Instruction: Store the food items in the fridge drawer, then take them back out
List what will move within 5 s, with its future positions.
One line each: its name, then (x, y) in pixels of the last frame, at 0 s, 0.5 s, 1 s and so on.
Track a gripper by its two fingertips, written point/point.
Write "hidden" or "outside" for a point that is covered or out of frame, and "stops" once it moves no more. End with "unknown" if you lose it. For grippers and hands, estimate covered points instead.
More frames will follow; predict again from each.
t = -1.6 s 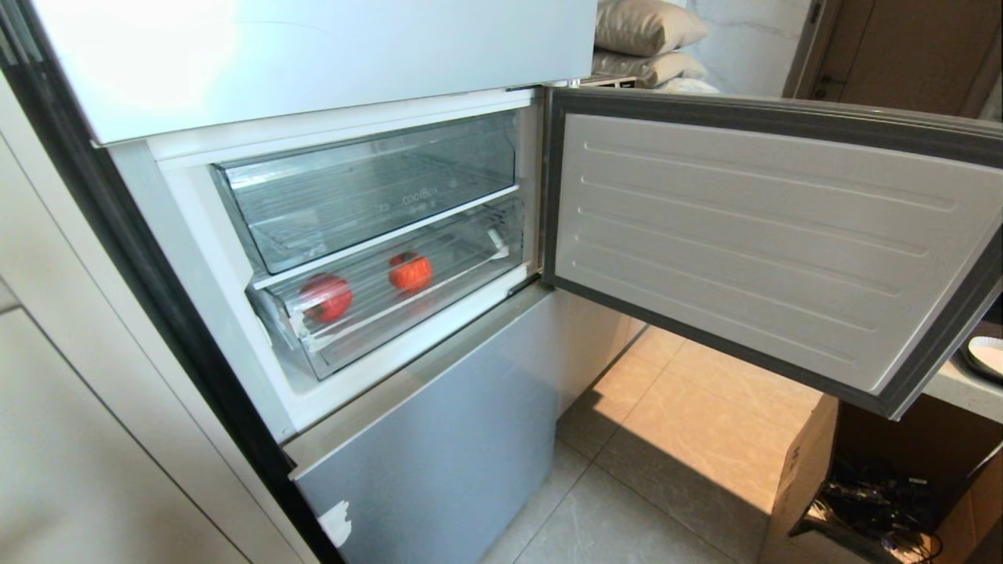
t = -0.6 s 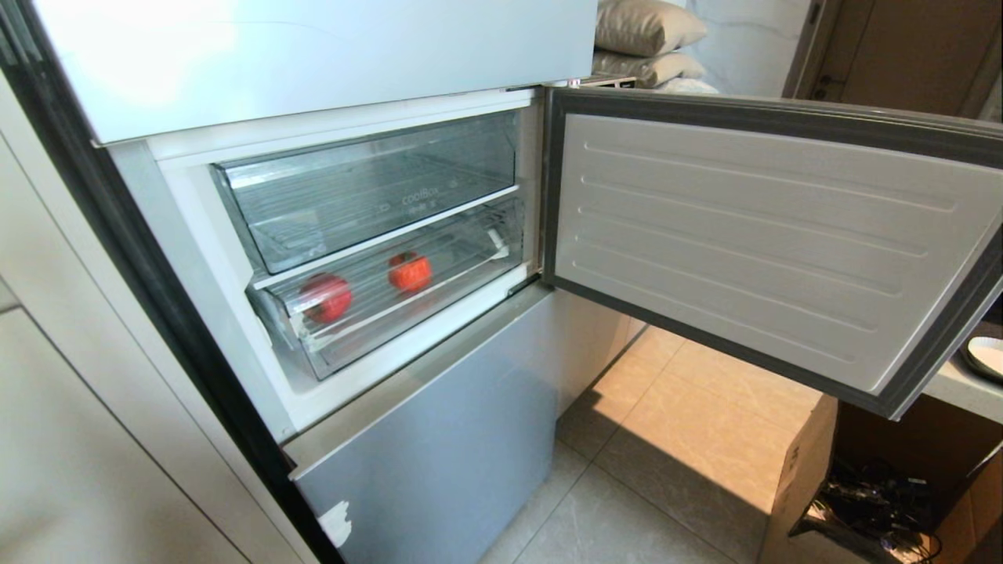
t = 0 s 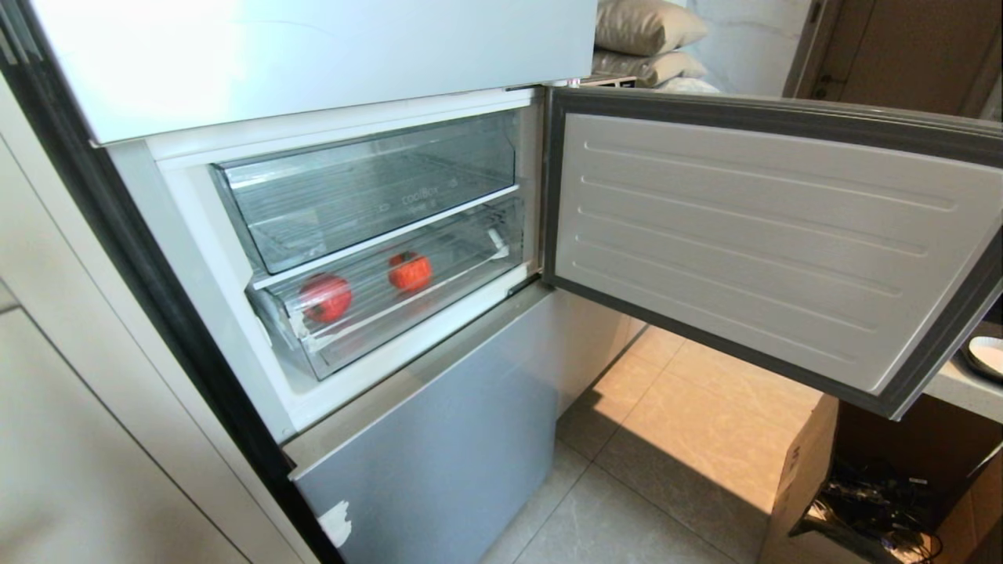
silver fridge door: (768, 243) (766, 258) (765, 272) (734, 289) (699, 306) (659, 321) (550, 313) (446, 305) (414, 290) (382, 275) (354, 262)
robot's right gripper: outside (992, 230)/(991, 232) outside outside (853, 230)/(853, 232) (741, 251)/(741, 252) (636, 212)/(636, 213) (517, 230)/(518, 230) (446, 243)/(447, 243) (464, 267)/(465, 267) (662, 290)/(663, 290)

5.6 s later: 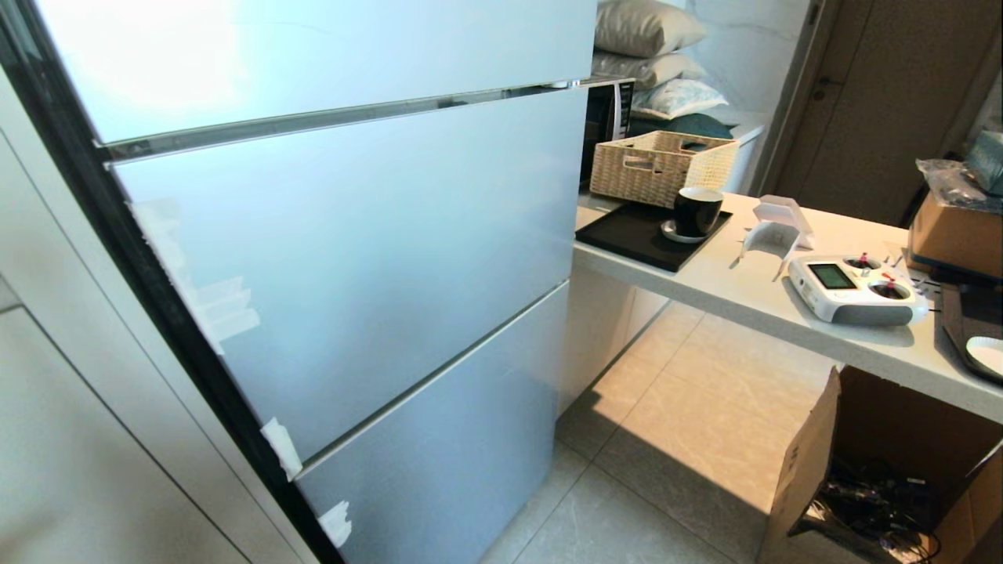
silver fridge door: (354, 262) (354, 262) (354, 262) (354, 262) (354, 262) (354, 262) (354, 262) (354, 262) (356, 263) (365, 271) (455, 285)
robot's left gripper: outside outside outside outside outside (58, 343)/(61, 342) (67, 215)/(70, 213) (116, 206)/(119, 204) (155, 214)/(158, 213) (200, 242)/(203, 242) (252, 275)/(254, 275)

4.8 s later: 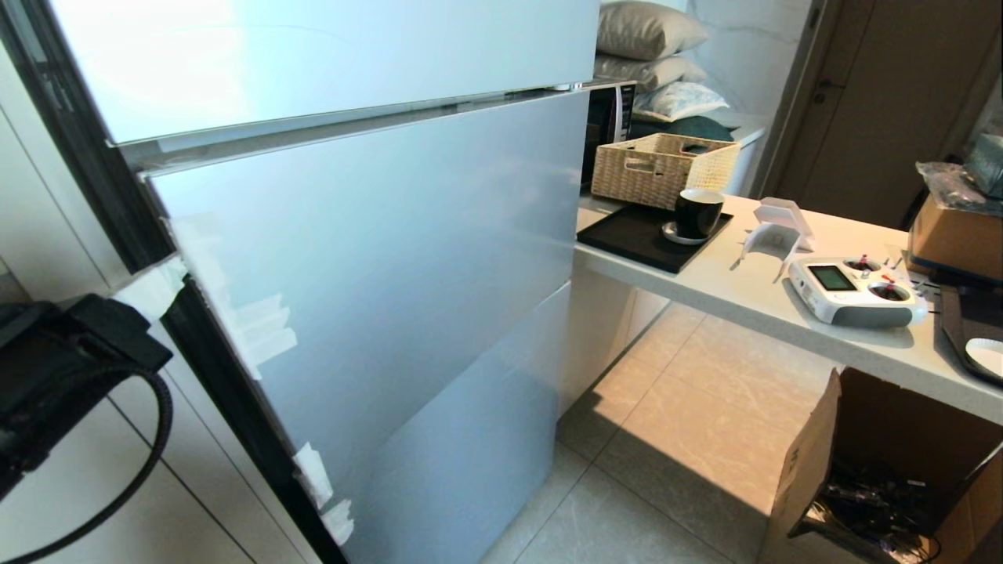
silver fridge door: (373, 279) (579, 293) (759, 300) (768, 270) (769, 264) (769, 260) (780, 273) (839, 285) (926, 305) (987, 357) hidden
clear plastic fridge drawer: hidden hidden (390, 282) (390, 282) (390, 282) (390, 282) (406, 279) (497, 272) (650, 275) (813, 303) (881, 330)
red apple: hidden hidden (323, 298) (323, 298) (323, 298) (323, 298) (338, 294) (421, 282) (556, 274) (690, 285) (784, 302)
orange-red bell pepper: hidden hidden (406, 271) (406, 271) (406, 271) (406, 271) (420, 270) (499, 265) (634, 269) (778, 292) (883, 320)
robot's left gripper: (217, 250)/(220, 250) (242, 345)/(244, 347) (43, 449)/(46, 450) outside outside outside stops

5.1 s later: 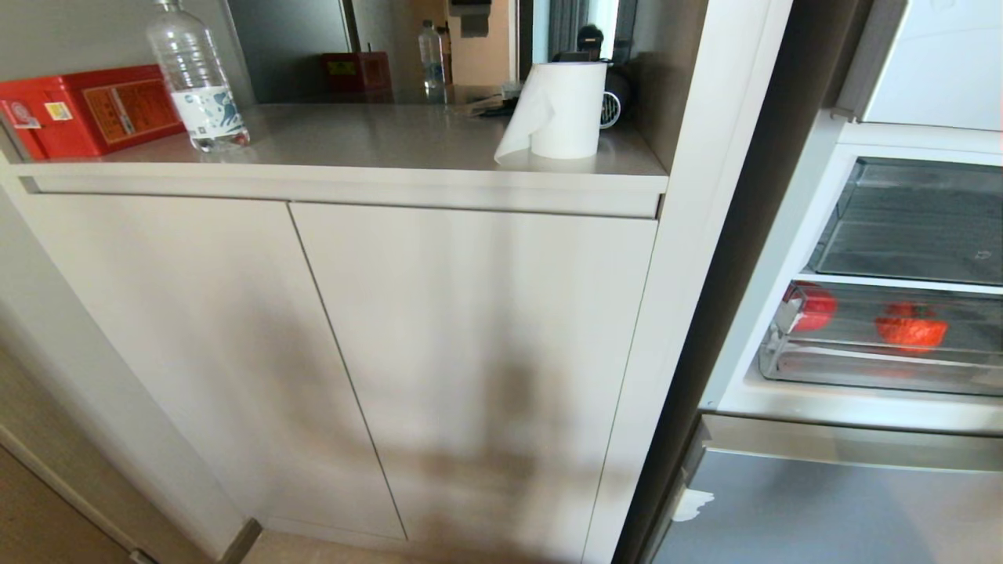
robot's right gripper: outside outside outside outside outside outside outside outside (846, 460)/(859, 458) (800, 375)/(855, 378) (800, 349)/(876, 356)

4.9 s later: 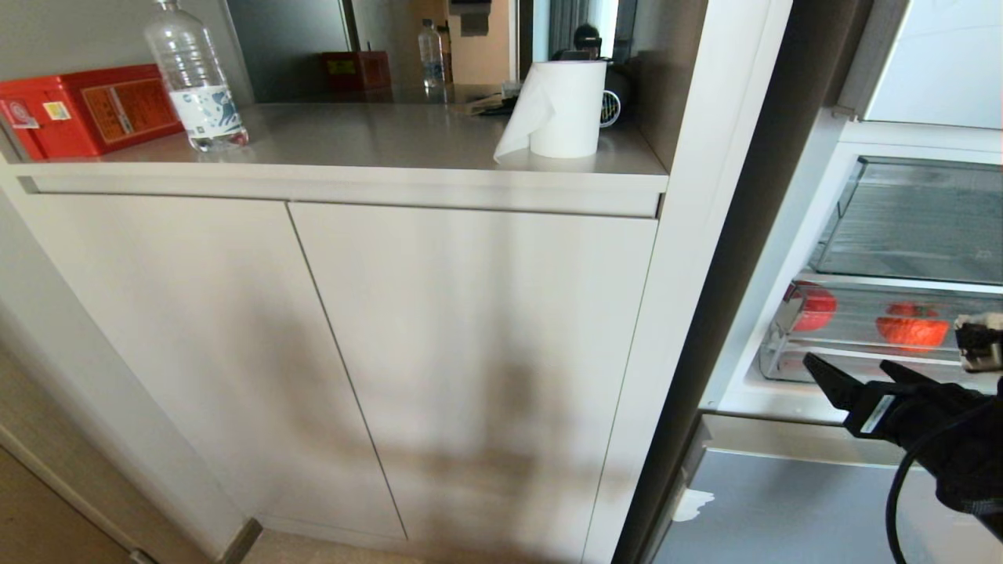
clear plastic fridge drawer: (900, 337) (900, 337) (900, 337) (900, 337) (900, 337) (900, 337) (902, 343) (904, 348) (906, 353) (908, 360) (911, 366)
red apple: (809, 307) (809, 307) (809, 307) (809, 307) (809, 307) (809, 307) (813, 313) (816, 319) (820, 325) (825, 334) (830, 342)
orange-red bell pepper: (911, 327) (911, 327) (911, 327) (911, 327) (911, 327) (911, 328) (919, 335) (927, 342) (935, 349) (945, 359) (954, 369)
robot's right gripper: (804, 353)/(879, 360) (779, 333)/(858, 341) (781, 328)/(863, 337) (785, 316)/(868, 327) (776, 314)/(856, 325) (771, 314)/(850, 325) (788, 317)/(817, 321) (792, 321)/(796, 321) (824, 348)/(828, 348) (853, 372)/(888, 378) (879, 396)/(956, 407)

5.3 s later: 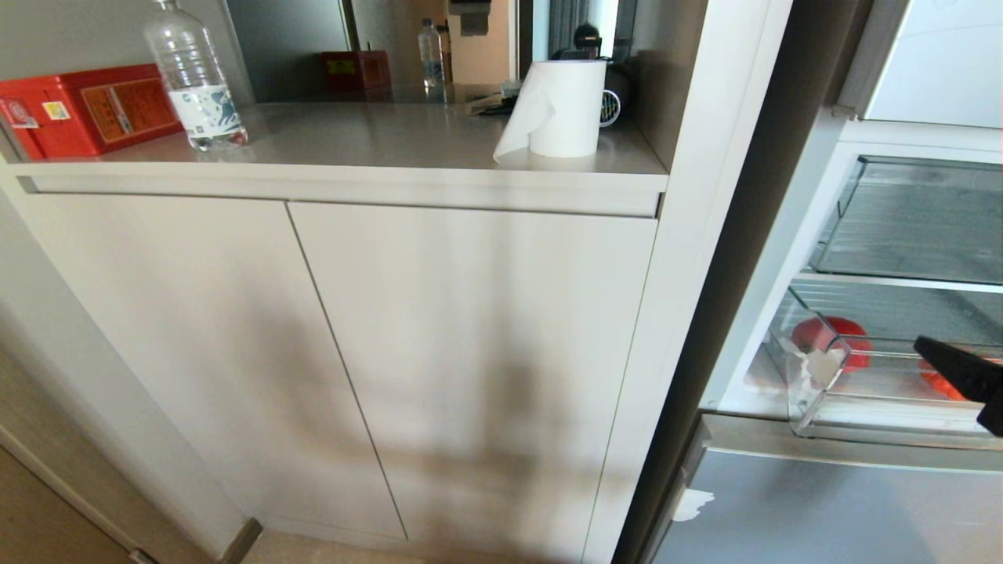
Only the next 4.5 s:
clear plastic fridge drawer: (912, 370) (912, 370) (912, 370) (914, 388) (917, 406) (918, 418) stops
red apple: (832, 346) (832, 346) (832, 346) (849, 371) (866, 396) (878, 412) (881, 412) (882, 412) (889, 413) (942, 387)
orange-red bell pepper: (959, 374) (959, 374) (959, 374) (974, 398) (990, 421) (1000, 437) stops
robot's right gripper: (916, 335)/outside (884, 304)/(991, 319) (844, 302)/(944, 313) (867, 347)/(975, 353) (916, 387)/outside (903, 369)/outside (840, 375)/(936, 384) (828, 389)/(920, 398) (843, 401)/(903, 408) (895, 365)/(964, 372)

